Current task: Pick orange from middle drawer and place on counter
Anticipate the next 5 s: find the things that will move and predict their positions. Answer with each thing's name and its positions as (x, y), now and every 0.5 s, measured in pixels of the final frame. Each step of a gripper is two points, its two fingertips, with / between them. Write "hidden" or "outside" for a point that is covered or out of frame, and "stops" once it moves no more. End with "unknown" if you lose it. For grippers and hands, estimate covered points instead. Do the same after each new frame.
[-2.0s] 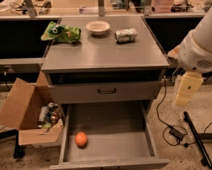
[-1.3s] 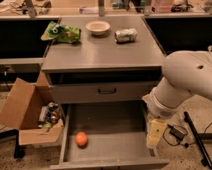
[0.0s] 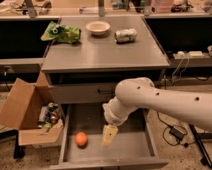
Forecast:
robot gripper: (105, 146)/(103, 105) (105, 148)/(102, 107) (99, 153)/(97, 115) (90, 156)/(89, 119) (81, 153)/(83, 117) (77, 151)/(81, 117) (79, 152)/(82, 118) (80, 153)/(81, 120) (80, 153)/(82, 121) (81, 153)/(83, 123) (81, 152)/(82, 125)

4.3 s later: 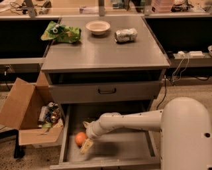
orange: (81, 139) (81, 139) (81, 139) (82, 138) (84, 135) (84, 131) (83, 130) (81, 122) (79, 113) (80, 107) (81, 92)
robot gripper: (81, 153)/(83, 123) (81, 153)/(83, 124) (80, 149)/(81, 128) (81, 147)/(82, 130) (82, 143)/(83, 127) (83, 140)/(83, 123) (82, 139)/(82, 122) (80, 131)/(79, 112) (78, 124)/(76, 103) (78, 118)/(77, 97) (78, 103)/(79, 82)

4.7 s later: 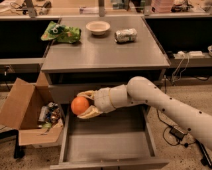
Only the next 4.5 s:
orange: (80, 106) (82, 86) (84, 66) (83, 62) (83, 56) (84, 49) (84, 43) stops
robot gripper: (78, 117)/(77, 95) (79, 97)/(80, 75) (79, 77)/(83, 55) (79, 72)/(83, 51) (79, 66)/(83, 46) (79, 58)/(84, 41) (79, 50)/(85, 36) (80, 50)/(86, 36) stops

